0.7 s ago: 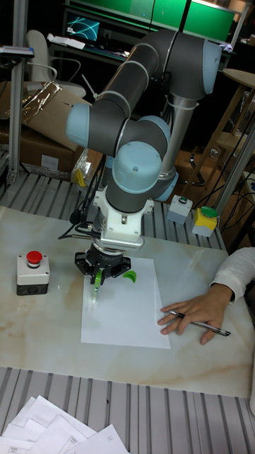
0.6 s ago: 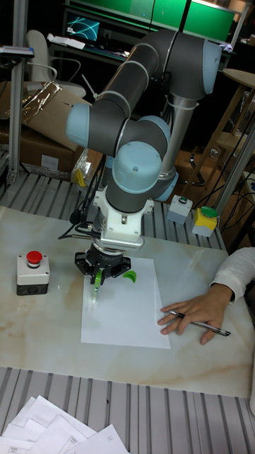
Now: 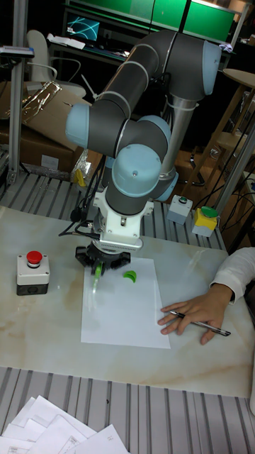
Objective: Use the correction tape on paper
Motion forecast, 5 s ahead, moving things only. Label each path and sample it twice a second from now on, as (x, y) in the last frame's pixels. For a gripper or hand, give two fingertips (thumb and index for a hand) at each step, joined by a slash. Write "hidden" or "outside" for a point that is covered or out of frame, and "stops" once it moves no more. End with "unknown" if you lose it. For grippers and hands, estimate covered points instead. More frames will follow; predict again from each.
green correction tape dispenser: (97, 276) (98, 277) (100, 277) (101, 278) (100, 282) (100, 284) (99, 285) (99, 286) (99, 286) (99, 283) (99, 282)
black two-finger gripper: (93, 274)/(102, 276) (94, 275)/(103, 276) (95, 275)/(105, 276) (96, 275)/(106, 276) (96, 280)/(105, 281) (95, 282)/(105, 284) (95, 283)/(104, 285) (95, 284)/(104, 286) (95, 284)/(104, 286) (95, 282)/(104, 283) (94, 281)/(104, 282)

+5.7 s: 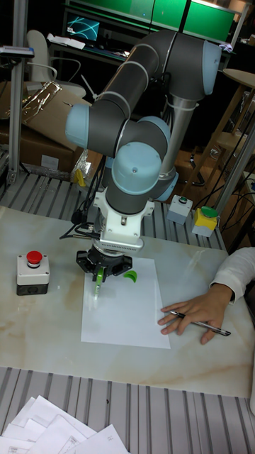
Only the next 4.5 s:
green correction tape dispenser: (99, 282) (99, 282) (99, 279) (102, 281) (111, 292) (115, 302) (118, 315) (121, 326) (135, 313) (148, 300)
black two-finger gripper: (94, 281)/(104, 282) (94, 281)/(104, 282) (94, 278)/(104, 279) (98, 279)/(107, 281) (106, 291)/(116, 292) (110, 301)/(123, 302) (115, 313)/(131, 314) (119, 324)/(137, 324) (106, 321)/(118, 322) (94, 319)/(99, 320)
human hand: (203, 343)/(179, 334) (203, 343)/(179, 334) (203, 343)/(179, 334) (203, 343)/(179, 333) (203, 342)/(180, 332) (188, 337)/(164, 326) (163, 328)/(137, 314) (143, 322)/(116, 305) (148, 311)/(130, 300) (154, 301)/(145, 295)

